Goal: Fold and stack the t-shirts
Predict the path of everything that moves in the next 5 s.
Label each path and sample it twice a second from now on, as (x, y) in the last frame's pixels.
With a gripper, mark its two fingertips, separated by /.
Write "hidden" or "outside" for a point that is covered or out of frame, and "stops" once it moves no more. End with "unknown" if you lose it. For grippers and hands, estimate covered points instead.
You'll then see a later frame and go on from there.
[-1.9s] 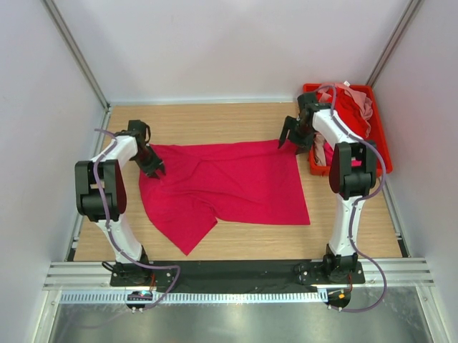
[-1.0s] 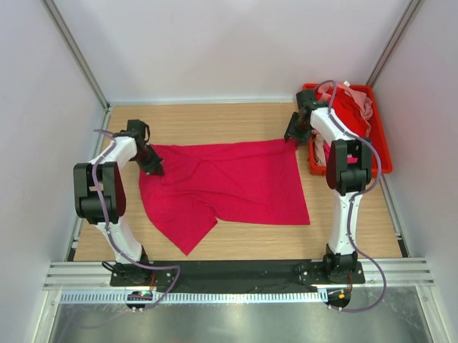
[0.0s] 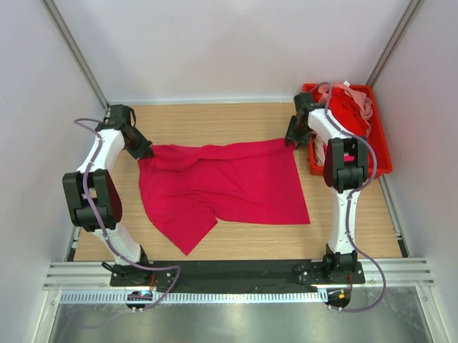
robot's left gripper: (153, 156)/(153, 156) (154, 157)/(154, 157) (153, 152)/(153, 152) (150, 157)/(150, 157) (152, 171)/(152, 171) (151, 177)/(152, 176) (145, 180)/(154, 172) (134, 152)/(144, 142) (141, 148)/(148, 138) (143, 150)/(149, 142) (146, 152)/(147, 151)
robot's right gripper: (288, 146)/(297, 148) (293, 146)/(294, 147) (293, 139)/(293, 139) (293, 153)/(293, 153) (293, 155)/(293, 155) (293, 155)/(293, 155) (294, 156)/(294, 156) (292, 157)/(293, 157) stops

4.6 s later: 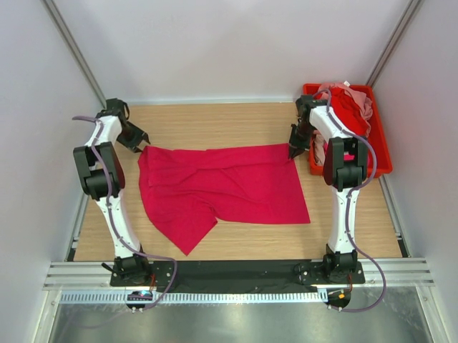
crimson t-shirt: (217, 190) (217, 190) (216, 190) (216, 190) (216, 190) (217, 180) (216, 173) stops
robot's left gripper: (144, 151)/(149, 144) (145, 152)/(146, 151) (144, 151)/(144, 150) (143, 150)/(143, 150) (143, 149)/(143, 149) (144, 141)/(144, 141) (138, 138)/(145, 123) (136, 145)/(145, 131) (157, 200)/(165, 193) (167, 222)/(176, 215) (167, 233)/(176, 226)
robot's right gripper: (289, 158)/(291, 158) (291, 158)/(291, 159) (290, 158)/(296, 159) (285, 140)/(296, 142) (287, 146)/(290, 147) (291, 135)/(291, 135) (280, 124)/(296, 130) (281, 133)/(302, 139) (265, 186)/(286, 188) (267, 188)/(288, 188) (274, 186)/(295, 187)

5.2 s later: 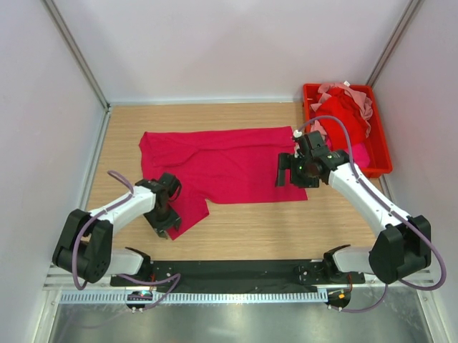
crimson t-shirt: (216, 172) (216, 172) (216, 172) (217, 172) (219, 167) (220, 159) (220, 155) (220, 154) stops
robot's left gripper: (167, 236)/(175, 230) (171, 229)/(171, 229) (165, 228)/(165, 228) (164, 225)/(164, 225) (161, 193)/(161, 193) (160, 158)/(160, 158) (159, 144)/(159, 144) (162, 139)/(162, 139) (162, 134)/(162, 134) (163, 132)/(163, 132) (154, 135)/(165, 130)
robot's right gripper: (277, 184)/(298, 186) (285, 188)/(305, 192) (297, 197)/(309, 201) (302, 198)/(307, 199) (305, 193)/(305, 193) (302, 168)/(302, 168) (298, 157)/(298, 157) (296, 152)/(296, 152) (298, 149)/(298, 149) (295, 144)/(295, 144) (286, 136)/(300, 142)

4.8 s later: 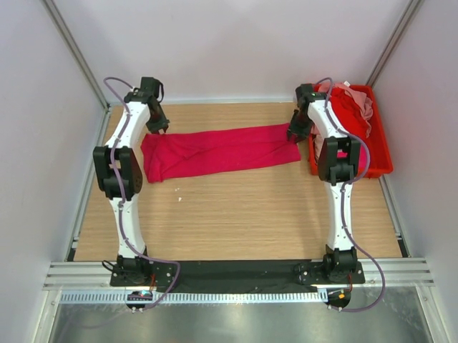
crimson t-shirt: (218, 152) (219, 152) (219, 152) (220, 153) (221, 160) (221, 163) stops
robot's left gripper: (160, 133)/(164, 131) (150, 144)/(161, 139) (157, 173)/(165, 168) (149, 181)/(155, 177) (132, 176)/(140, 172) (137, 190)/(143, 182) (143, 189)/(145, 181) (145, 181)/(146, 176) (142, 177)/(142, 177) (136, 170)/(136, 170) (133, 178)/(134, 176)
robot's right gripper: (290, 140)/(296, 143) (289, 144)/(304, 149) (283, 148)/(299, 151) (289, 158)/(293, 159) (291, 177)/(296, 178) (278, 179)/(289, 180) (279, 179)/(290, 179) (282, 182)/(293, 182) (288, 186)/(292, 186) stops

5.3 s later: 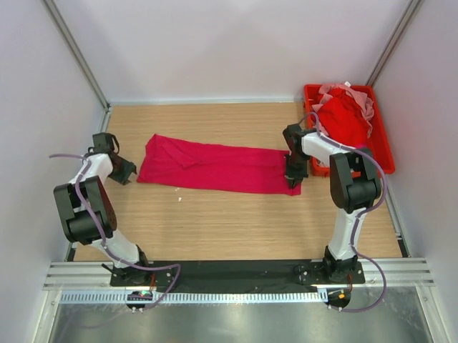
crimson t-shirt: (218, 166) (219, 166) (218, 169) (214, 169) (213, 169) (217, 179) (218, 190) (216, 190) (214, 185) (217, 182) (218, 182)
robot's left gripper: (130, 181)/(134, 174) (150, 168)/(154, 162) (148, 174)/(153, 169) (138, 153)/(148, 146) (144, 155)/(154, 147) (158, 169)/(168, 162) (157, 172)/(169, 163) (161, 161)/(173, 152) (173, 144)/(184, 138) (183, 137)/(197, 133) (169, 124)/(182, 118)
robot's right gripper: (292, 188)/(293, 188) (291, 190)/(295, 190) (286, 196)/(291, 197) (261, 175)/(275, 176) (266, 170)/(281, 170) (273, 184)/(289, 186) (245, 211)/(265, 213) (276, 183)/(299, 185) (281, 188)/(305, 189) (267, 184)/(288, 186) (258, 202)/(275, 205)

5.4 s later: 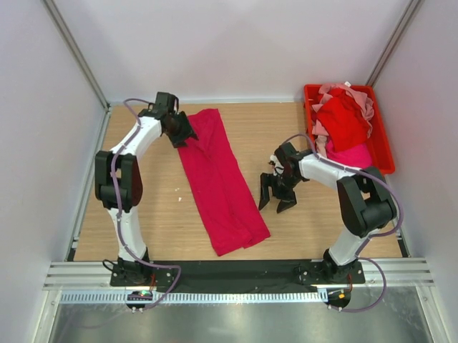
robot's left gripper: (188, 145)/(198, 139) (193, 147)/(199, 142) (197, 143)/(198, 142) (212, 143)/(212, 143) (217, 139)/(222, 136) (202, 136)/(211, 132) (205, 123)/(213, 119) (204, 127)/(212, 123) (206, 131)/(213, 127) (215, 129)/(222, 125) (228, 127)/(236, 124)

